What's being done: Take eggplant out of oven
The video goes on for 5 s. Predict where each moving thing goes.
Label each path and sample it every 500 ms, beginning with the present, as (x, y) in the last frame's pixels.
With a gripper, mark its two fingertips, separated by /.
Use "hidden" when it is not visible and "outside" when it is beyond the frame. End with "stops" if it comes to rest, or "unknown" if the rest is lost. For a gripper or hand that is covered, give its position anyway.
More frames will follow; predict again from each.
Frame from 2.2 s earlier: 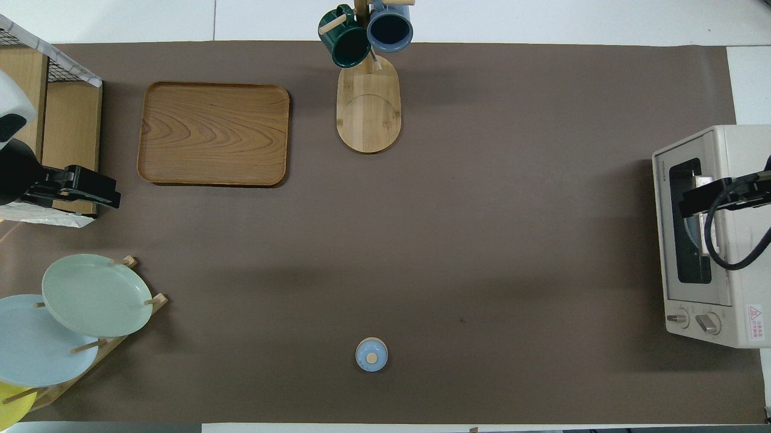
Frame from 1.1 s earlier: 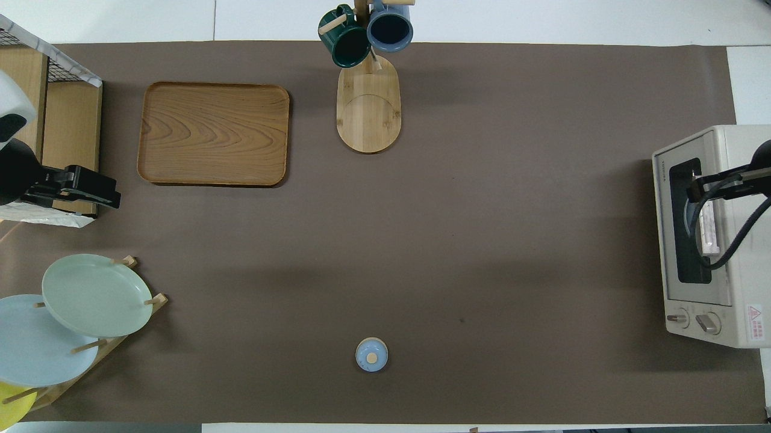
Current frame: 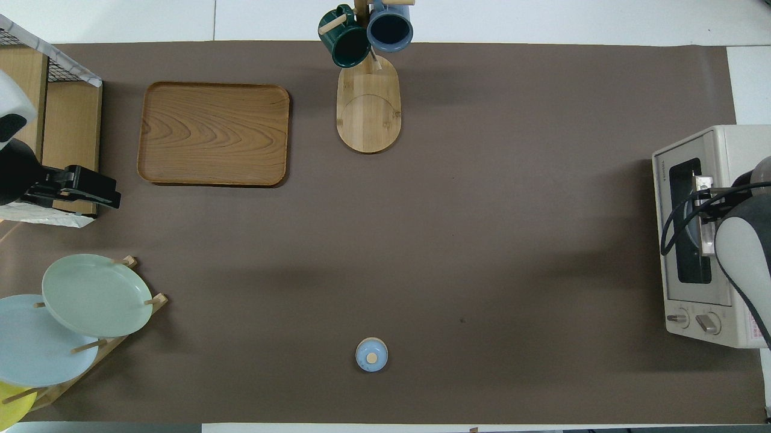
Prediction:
toaster oven door: (692, 219) (685, 219) (645, 222) (635, 224) (626, 226) stops
light blue plate: (706, 218) hidden hidden hidden (706, 218) (706, 218) hidden hidden (692, 216) stops
robot's right gripper: (709, 216)/(708, 216) (697, 217)/(696, 217) (618, 220)/(617, 220) (587, 220)/(587, 220) (577, 222)/(576, 222) (565, 218)/(565, 218) (608, 207)/(584, 208) (667, 213)/(632, 215) (640, 214)/(620, 216) (639, 217)/(613, 222) (654, 219)/(628, 225)

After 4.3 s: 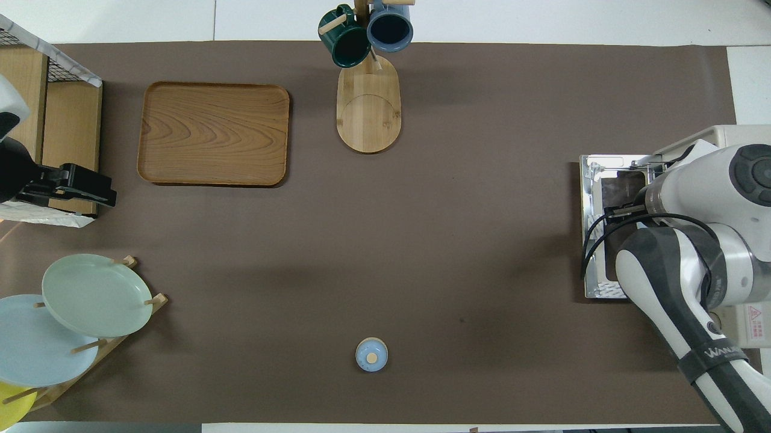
light blue plate: (692, 216) (688, 215) (684, 213) (675, 206) hidden (497, 225) (405, 242) (374, 245) (366, 249) stops
dark purple eggplant: hidden hidden hidden (667, 203) hidden (512, 223) (423, 243) (392, 248) (381, 251) hidden (367, 249)
robot's left gripper: (112, 199)/(49, 200) (112, 199)/(49, 199) (112, 199)/(49, 199) (112, 199)/(49, 199) (112, 198)/(49, 199) (112, 194)/(49, 194) (103, 190)/(41, 192) (95, 187)/(32, 190) (98, 188)/(36, 191) (103, 187)/(42, 190) (216, 191)/(160, 193)
robot's right gripper: (638, 216)/(612, 220) (647, 218)/(620, 225) (646, 219)/(631, 222) (631, 222)/(629, 222) (571, 215)/(569, 215) (444, 246)/(443, 246) (347, 254)/(346, 254) (333, 250)/(332, 250) (334, 249)/(319, 248) (388, 230)/(376, 230) (532, 224)/(532, 224)

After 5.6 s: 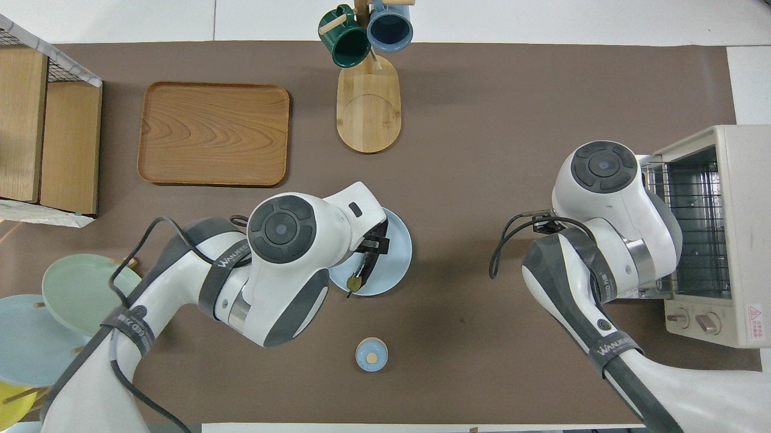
toaster oven door: (625, 226) (625, 226) (625, 226) (625, 226) (634, 224) (656, 221) (681, 220) (692, 219) stops
dark purple eggplant: (367, 249) hidden hidden (324, 224) (220, 160) (181, 144) (191, 137) (201, 135) stops
robot's left gripper: (372, 243)/(326, 236) (392, 257)/(351, 249) (384, 253)/(357, 248) (337, 217)/(322, 217) (232, 158)/(217, 161) (172, 137)/(158, 140) (202, 133)/(189, 136) (212, 130)/(196, 132) (201, 120)/(158, 126) (136, 133)/(80, 141) (97, 191)/(30, 200)
robot's right gripper: (564, 233)/(564, 233) (566, 234)/(566, 234) (575, 230)/(574, 230) (577, 231)/(577, 231) (597, 227)/(596, 227) (635, 224)/(634, 224) (694, 224)/(694, 225) (729, 239)/(723, 240) (730, 231)/(675, 238) (715, 210)/(653, 220) (720, 213)/(658, 221)

